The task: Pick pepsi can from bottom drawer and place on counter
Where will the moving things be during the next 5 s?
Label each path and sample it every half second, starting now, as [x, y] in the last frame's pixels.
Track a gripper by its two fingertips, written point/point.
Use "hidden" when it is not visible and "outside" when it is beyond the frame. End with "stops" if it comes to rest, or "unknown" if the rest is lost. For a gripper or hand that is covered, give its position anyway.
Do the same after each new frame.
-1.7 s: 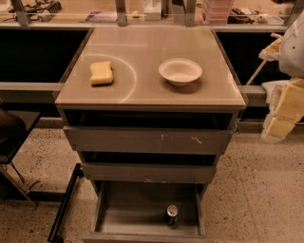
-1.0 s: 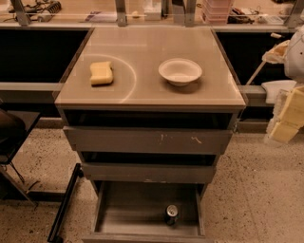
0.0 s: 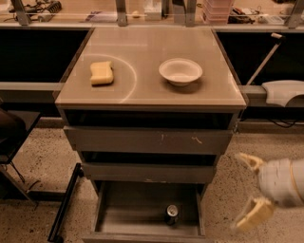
robot gripper: [234, 229]/[237, 156] [225, 240]/[229, 189] [212, 241]/[219, 199] [196, 241]/[207, 198] [181, 239]/[194, 198] [178, 240]/[194, 200] [174, 241]/[196, 206] [171, 241]/[199, 211] [169, 241]/[196, 214] [165, 236]/[191, 206] [163, 229]/[189, 201]

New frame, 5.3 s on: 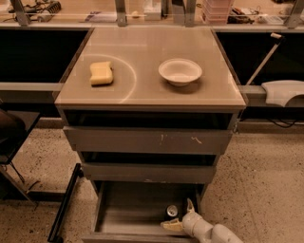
blue pepsi can: [171, 215] [171, 215] [171, 215] [171, 215] [171, 215] [171, 215] [172, 213] [175, 209] [177, 206] [190, 193] [198, 189]
robot gripper: [161, 224]/[188, 199] [159, 222]/[186, 196] [157, 220]/[183, 192] [156, 219]/[181, 192] [157, 220]/[181, 195] [159, 221]/[180, 199] [162, 217]/[175, 203] [166, 212]/[178, 199] [170, 208]/[181, 196] [182, 194]/[197, 182] [189, 190]/[204, 178]

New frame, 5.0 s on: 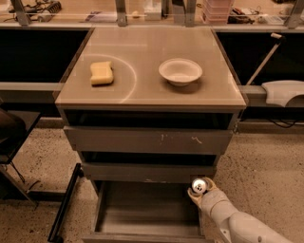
blue pepsi can: [198, 189] [199, 183] [201, 176] [202, 162] [199, 131] [199, 125] [201, 100] [248, 44] [266, 27] [269, 29] [273, 31]
robot gripper: [189, 190]/[204, 178] [188, 184]/[205, 169] [187, 178]/[206, 160] [185, 165]/[205, 143] [180, 138]/[201, 109] [179, 132]/[202, 104] [181, 110]/[204, 80] [224, 55]/[250, 24] [243, 36]/[267, 8] [250, 35]/[267, 11] [256, 34]/[268, 14]

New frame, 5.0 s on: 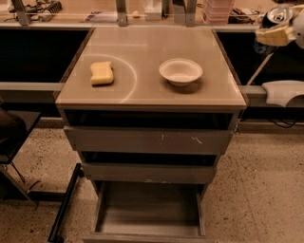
blue pepsi can: [273, 31] [226, 38] [204, 73] [199, 106] [200, 112] [193, 58] [194, 25] [184, 32] [167, 36] [171, 39] [174, 42]
robot gripper: [256, 34]/[268, 14] [213, 40]/[226, 22] [193, 74]/[202, 56] [189, 107]/[195, 88] [190, 113]/[196, 95] [182, 59]/[190, 43] [182, 26]/[191, 10] [174, 33]/[182, 18] [157, 36]/[165, 22] [161, 39]/[169, 26] [165, 42]/[172, 29]

